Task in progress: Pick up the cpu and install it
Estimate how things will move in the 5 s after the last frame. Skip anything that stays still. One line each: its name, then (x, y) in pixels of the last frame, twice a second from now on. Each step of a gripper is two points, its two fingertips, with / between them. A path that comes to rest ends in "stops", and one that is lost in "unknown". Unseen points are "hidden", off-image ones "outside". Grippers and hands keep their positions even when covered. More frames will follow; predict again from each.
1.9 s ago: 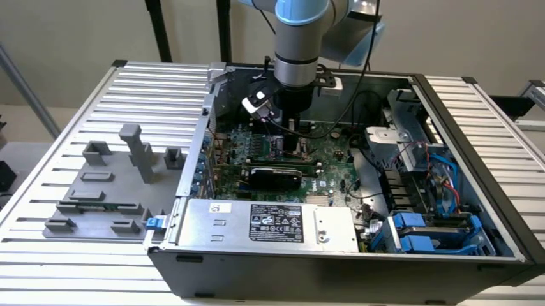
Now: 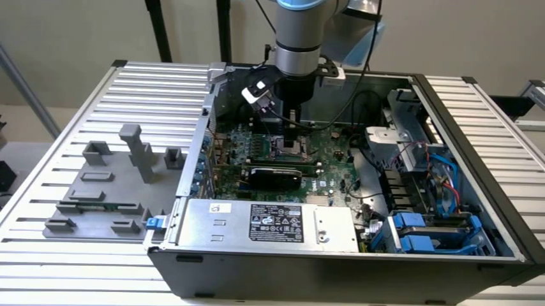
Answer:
gripper: (288, 149)/(288, 138) (288, 146)/(288, 142) (288, 144)/(288, 144) (288, 144)/(288, 144) (288, 144)/(288, 144) (288, 144)/(288, 143) (292, 140)/(292, 140) (298, 136)/(298, 135) (307, 133)/(307, 132) (318, 131)/(318, 131) (328, 130)/(328, 130)

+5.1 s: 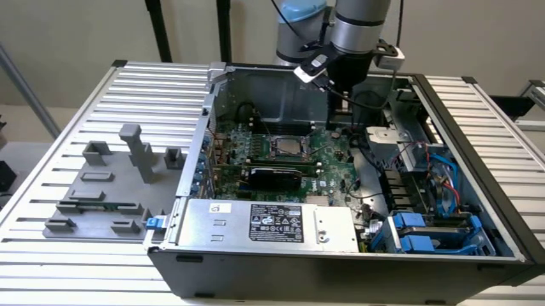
metal CPU socket cover: (311, 139) (311, 139) (311, 139) (309, 139) (303, 142) (298, 144) (292, 146) stops
gripper: (331, 130)/(330, 130) (337, 131)/(337, 131) (336, 134)/(336, 134) (337, 136)/(337, 136) (340, 132)/(340, 132) (339, 133)/(339, 133) (328, 135)/(328, 135) (317, 136)/(317, 136) (306, 138)/(306, 137) (294, 139)/(294, 138) (283, 139)/(283, 139)

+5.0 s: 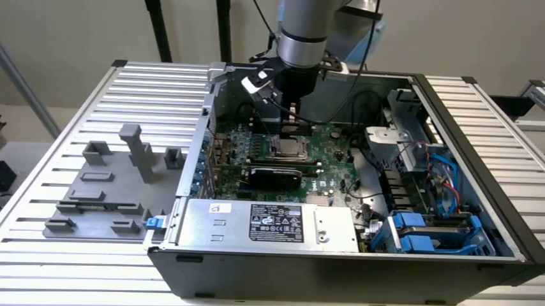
gripper: (283, 139)/(283, 139) (274, 139)/(274, 139) (270, 139)/(270, 139) (271, 142)/(271, 142) (271, 145)/(271, 145) (271, 148)/(271, 148) (271, 150)/(271, 150) (271, 149)/(271, 148) (269, 145)/(269, 144) (263, 143)/(263, 143) (262, 143)/(262, 143)

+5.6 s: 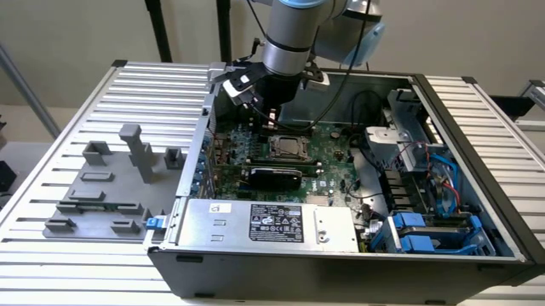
gripper: (262, 143)/(262, 143) (262, 143)/(262, 143) (258, 141)/(258, 140) (256, 133)/(256, 133) (255, 132)/(255, 132) (255, 132)/(255, 132) (255, 130)/(255, 130) (252, 125)/(252, 125) stops

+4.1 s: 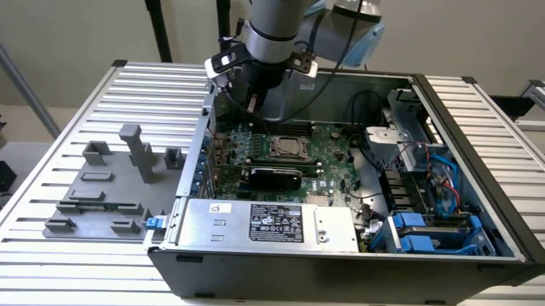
gripper: (251, 122)/(251, 122) (252, 122)/(252, 122) (253, 123)/(253, 123) (254, 123)/(254, 123) (254, 119)/(254, 119) (254, 120)/(255, 120) (257, 121)/(258, 121) (256, 121)/(256, 121) (253, 120)/(253, 119) (256, 119)/(256, 118) (265, 119)/(265, 118)

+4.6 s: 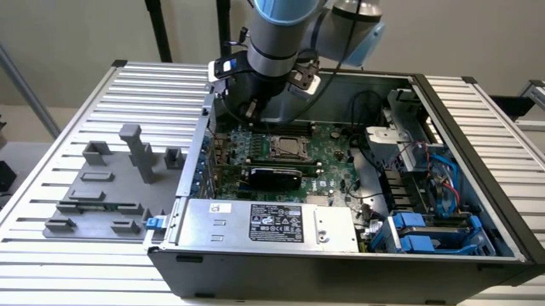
thin metal socket lever: (264, 125) (265, 126) (266, 127) (267, 129) (267, 131) (267, 132) (267, 134) stops
gripper: (257, 119)/(257, 118) (267, 119)/(267, 118) (272, 119)/(272, 119) (272, 122)/(272, 122) (272, 125)/(272, 124) (272, 127)/(272, 127) (272, 129)/(272, 129) (272, 130)/(273, 130) (274, 132)/(274, 131) stops

